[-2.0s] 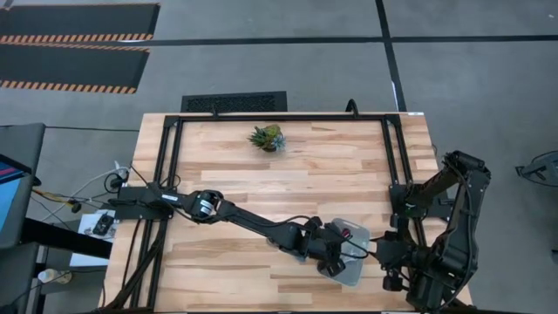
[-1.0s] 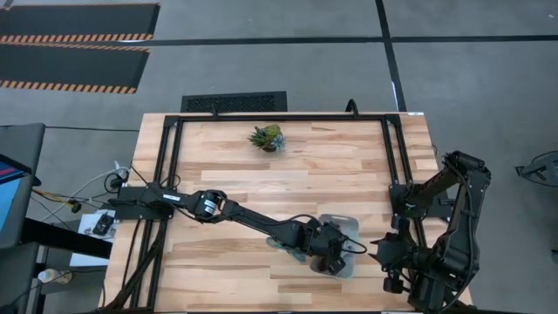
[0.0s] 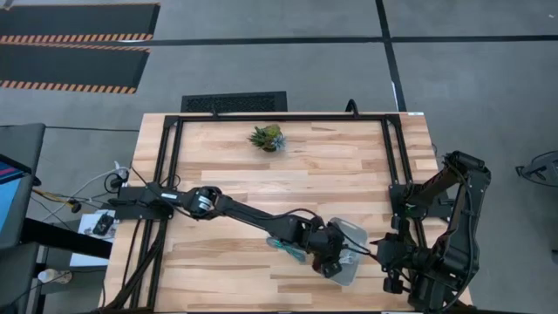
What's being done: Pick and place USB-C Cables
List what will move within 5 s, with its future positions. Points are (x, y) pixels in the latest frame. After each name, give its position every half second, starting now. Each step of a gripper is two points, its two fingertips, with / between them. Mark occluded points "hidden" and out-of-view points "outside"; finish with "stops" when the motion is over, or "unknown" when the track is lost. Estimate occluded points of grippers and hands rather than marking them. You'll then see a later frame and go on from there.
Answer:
teal bundled cable: (286, 249) (286, 249) hidden (286, 249) (286, 247) (287, 244) hidden (345, 230) (346, 230) (344, 232) (343, 236)
robot's left gripper: (334, 245)/(339, 257) (296, 231)/(293, 245) (289, 254)/(281, 265) (290, 244)/(284, 254) (287, 241)/(282, 252) (283, 241)/(283, 242) (292, 234)/(292, 235) (319, 230)/(319, 231) (352, 223)/(352, 224) (344, 230)/(344, 230) (345, 237)/(345, 237)
robot's right gripper: (369, 253)/(370, 242) (369, 253)/(370, 242) (370, 256)/(371, 245) (368, 257)/(370, 246) (368, 258)/(370, 246) (368, 258)/(369, 247) (368, 259)/(369, 248) (374, 264)/(375, 253) (381, 269)/(382, 258) stops

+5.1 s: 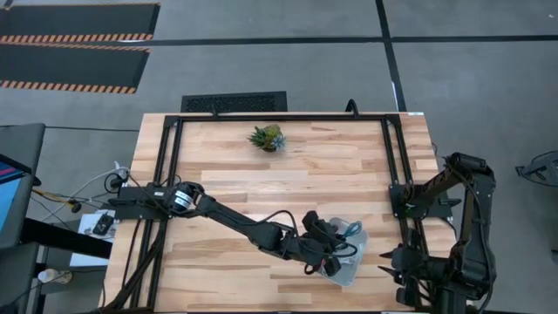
robot's left gripper: (344, 237)/(345, 237) (344, 241)/(344, 241) (341, 241)/(341, 241) (341, 246)/(341, 246) (338, 247)/(338, 247) (335, 245)/(335, 245) (333, 245)/(335, 247) (335, 238)/(339, 244) (348, 246)/(350, 254) (306, 247)/(301, 258) (245, 273)/(230, 280)
robot's right gripper: (378, 266)/(380, 255) (378, 266)/(380, 255) (378, 266)/(380, 255) (378, 267)/(379, 256) (378, 266)/(379, 255) (377, 266)/(379, 255) (377, 266)/(379, 255) (377, 268)/(379, 257) (372, 275)/(372, 262) (365, 271)/(363, 257) (370, 267)/(358, 255)

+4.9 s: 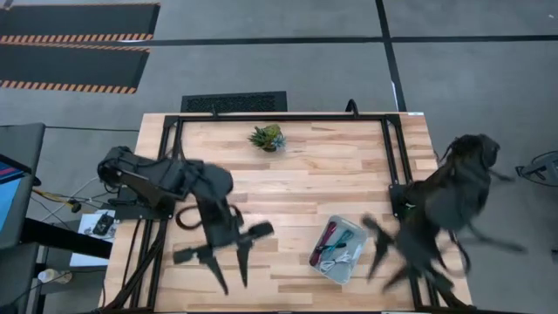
robot's left gripper: (246, 286)/(230, 293) (203, 196)/(194, 208) (184, 151)/(179, 153) (181, 147)/(177, 152) (211, 185)/(209, 190) (207, 220)/(202, 228) (207, 228)/(201, 236) stops
robot's right gripper: (379, 295)/(366, 283) (384, 218)/(374, 207) (411, 191)/(401, 182) (401, 181)/(394, 173) (384, 212)/(376, 205) (365, 222)/(359, 213) (359, 220)/(355, 211) (350, 211)/(347, 202) stops

